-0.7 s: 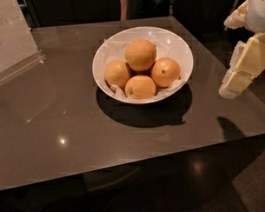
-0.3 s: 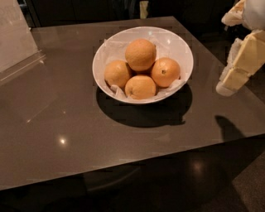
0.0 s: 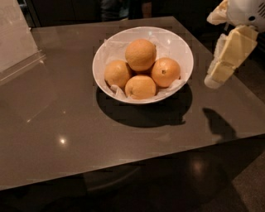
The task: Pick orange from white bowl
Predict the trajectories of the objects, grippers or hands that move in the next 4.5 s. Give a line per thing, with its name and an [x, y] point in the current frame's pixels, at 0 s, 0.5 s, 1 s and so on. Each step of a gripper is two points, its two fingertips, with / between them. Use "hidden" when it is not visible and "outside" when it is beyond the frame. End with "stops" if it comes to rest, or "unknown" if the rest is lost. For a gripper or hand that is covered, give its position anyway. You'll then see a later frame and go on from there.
orange: [141, 55] [141, 55] [141, 55] [141, 55] [141, 55] [140, 55] [140, 54] [140, 54] [138, 52] [137, 51]
robot gripper: [210, 84]/[208, 20] [188, 77]/[184, 24] [173, 74]/[167, 28] [160, 72]/[154, 31] [147, 71]/[141, 34] [144, 69]/[140, 36] [140, 68]/[139, 38] [137, 67]/[138, 40] [135, 65]/[136, 37] [134, 64]/[135, 35]

